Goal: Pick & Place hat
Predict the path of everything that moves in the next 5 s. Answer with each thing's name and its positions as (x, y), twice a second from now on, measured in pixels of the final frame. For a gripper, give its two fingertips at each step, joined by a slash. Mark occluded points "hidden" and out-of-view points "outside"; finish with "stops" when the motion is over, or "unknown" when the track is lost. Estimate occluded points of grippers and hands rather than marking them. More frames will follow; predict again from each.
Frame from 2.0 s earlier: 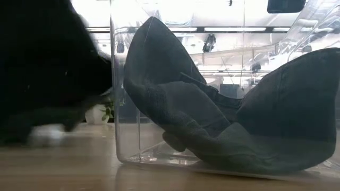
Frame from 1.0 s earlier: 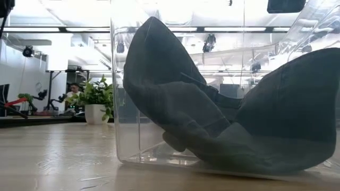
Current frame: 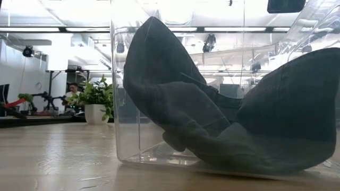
black cap: hidden hidden hidden hidden hidden hidden (243, 16) (237, 25) (229, 37) stops

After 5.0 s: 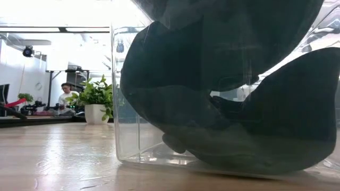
black cap: (229, 37) (229, 37) (229, 37) (229, 37) (229, 37) (242, 41) (242, 40) (242, 40) (226, 35) (212, 41) (212, 41)
dark grey cap: (232, 110) (232, 110) (232, 110) (232, 110) (232, 110) (240, 110) (237, 111) (234, 111) (224, 112) (201, 116) (201, 116)
clear plastic bin: (227, 88) (227, 88) (227, 88) (227, 88) (227, 88) (234, 88) (230, 90) (227, 91) (215, 91) (206, 87) (206, 87)

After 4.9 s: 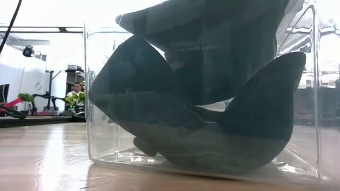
black cap: (212, 41) (212, 41) (173, 44) (111, 52) (56, 66) stops
dark grey cap: (201, 116) (201, 116) (156, 113) (92, 108) (42, 101) (46, 105) stops
clear plastic bin: (206, 87) (206, 87) (164, 85) (105, 80) (61, 72) (62, 76) stops
robot's left gripper: outside (133, 36)/(155, 15) (134, 45)/(147, 35) (83, 43)/(85, 42) (35, 35)/(39, 35) (22, 32)/(37, 29) outside outside outside outside outside
robot's right gripper: outside outside outside outside outside outside outside outside outside outside/(213, 4) (204, 48)/(215, 68)

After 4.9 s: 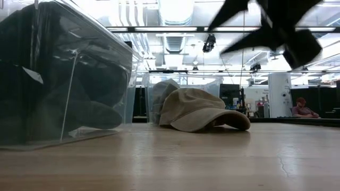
tan cap: (201, 111) (201, 111) (206, 108) (210, 109) (214, 111) (213, 112) (210, 110) (205, 88) (182, 26) (170, 5) hidden
robot's right gripper: (207, 30)/(218, 49) (200, 82)/(215, 102) (210, 93)/(225, 108) (203, 64)/(219, 83) (215, 99)/(238, 117) (209, 102)/(223, 116) (206, 107)/(214, 115) (202, 82)/(202, 82) outside outside outside

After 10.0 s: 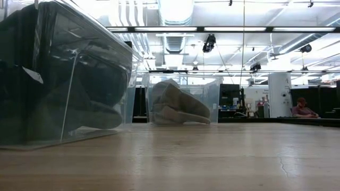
tan cap: hidden hidden hidden (162, 24) (168, 59) (175, 82) (174, 86) stops
robot's right gripper: outside outside outside (193, 9)/(194, 9) (191, 52)/(191, 52) (196, 78)/(201, 84) (201, 57)/(209, 66) (186, 71)/(188, 73) (161, 33)/(161, 33) outside outside

